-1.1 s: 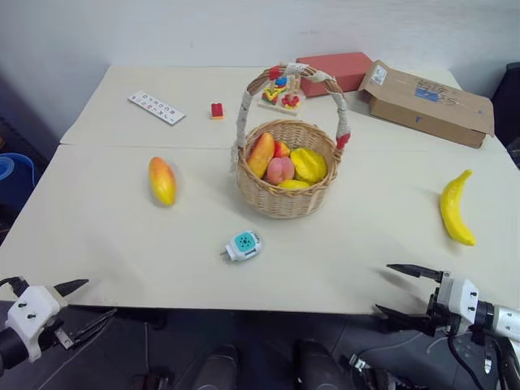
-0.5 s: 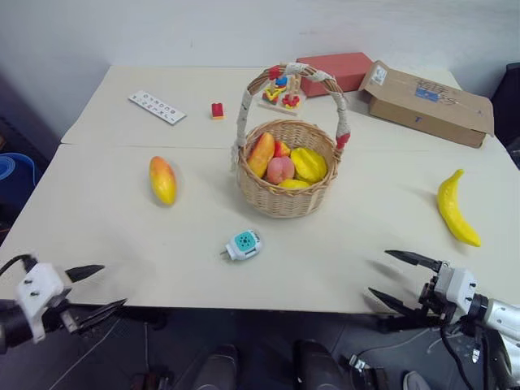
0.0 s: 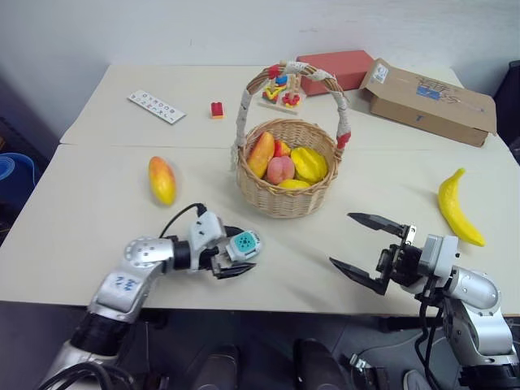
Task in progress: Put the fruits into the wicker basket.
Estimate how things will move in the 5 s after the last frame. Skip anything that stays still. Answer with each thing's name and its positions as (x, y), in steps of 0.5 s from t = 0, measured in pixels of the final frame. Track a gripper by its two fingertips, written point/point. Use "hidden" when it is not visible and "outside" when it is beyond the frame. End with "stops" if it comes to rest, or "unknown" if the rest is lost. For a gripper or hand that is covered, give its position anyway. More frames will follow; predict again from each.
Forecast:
white and teal plug adapter: (243, 246) (200, 232) (49, 241) (48, 246) (47, 248) (45, 250) (44, 251) (46, 248) (47, 248) (49, 246) (46, 250)
orange-yellow mango: (162, 180) (158, 181) (169, 178) (164, 179) (162, 168) (160, 155) (185, 152) (276, 169) (296, 163) (299, 164) (294, 164)
left gripper: (246, 232)/(257, 264) (208, 219)/(221, 237) (58, 234)/(77, 233) (54, 176)/(89, 180) (115, 154)/(138, 161) (134, 140)/(150, 152) (177, 135)/(187, 154) (263, 144)/(275, 172) (247, 138)/(262, 174) (218, 159)/(225, 204) (225, 187)/(230, 232)
right gripper: (347, 214)/(329, 258) (332, 217)/(315, 262) (305, 193)/(286, 241) (323, 184)/(302, 231) (324, 172)/(302, 219) (325, 168)/(301, 214) (333, 166)/(306, 210) (358, 171)/(326, 213) (410, 189)/(370, 223) (484, 210)/(437, 234) (497, 204)/(458, 224)

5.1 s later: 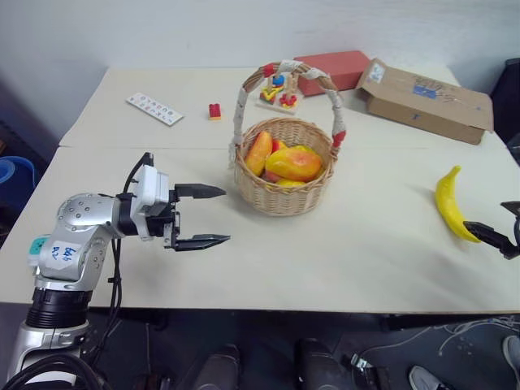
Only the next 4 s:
white and teal plug adapter: (45, 251) (42, 253) (37, 256) (33, 259) (28, 261) (27, 263) (28, 263) (35, 259) (29, 266)
orange-yellow mango: (293, 164) (292, 163) (288, 162) (289, 161) (291, 161) (288, 160) (292, 159) (392, 156) (452, 172)
yellow banana: (451, 206) (448, 204) (377, 185) (318, 168) (267, 154) (263, 153) (267, 150) (363, 144) (425, 153)
wicker basket with handle: (285, 159) (284, 158) (279, 157) (276, 156) (274, 156) (272, 156) (276, 153) (374, 146) (434, 161)
left gripper: (227, 193)/(231, 237) (221, 206)/(228, 251) (205, 191)/(219, 232) (200, 186)/(217, 224) (198, 184)/(217, 220) (193, 180)/(213, 215) (195, 175)/(216, 210) (206, 172)/(226, 207) (215, 169)/(233, 204)
right gripper: (500, 203)/(462, 223) (461, 210)/(441, 219) (388, 187)/(374, 205) (333, 163)/(317, 182) (288, 139)/(266, 158) (336, 137)/(306, 158) (337, 118)/(317, 123) (450, 122)/(436, 119) (511, 142)/(501, 140)

